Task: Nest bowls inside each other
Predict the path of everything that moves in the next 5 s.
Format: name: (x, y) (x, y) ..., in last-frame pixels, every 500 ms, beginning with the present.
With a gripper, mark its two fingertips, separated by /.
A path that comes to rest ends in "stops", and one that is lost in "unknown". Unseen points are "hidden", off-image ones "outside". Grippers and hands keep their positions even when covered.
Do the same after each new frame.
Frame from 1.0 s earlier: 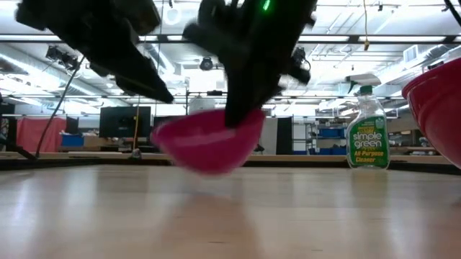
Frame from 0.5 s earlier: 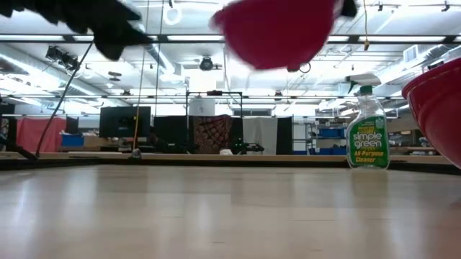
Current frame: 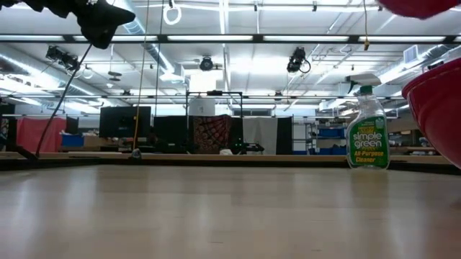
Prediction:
robot's left gripper: (132, 16)/outside (134, 25)/outside (135, 31)/(120, 6) (135, 30)/(119, 6) (138, 18)/outside (125, 31)/(107, 11) (119, 37)/(102, 18) (110, 36)/(94, 18) (108, 45)/(93, 28) (108, 38)/(92, 22) (109, 38)/(92, 22)
robot's right gripper: outside outside outside outside (374, 34)/(381, 42) (355, 72)/(358, 77) (348, 45)/(347, 51) (357, 25)/(356, 30) (371, 49)/(370, 54) (364, 65)/(364, 70) (362, 56)/(363, 59)

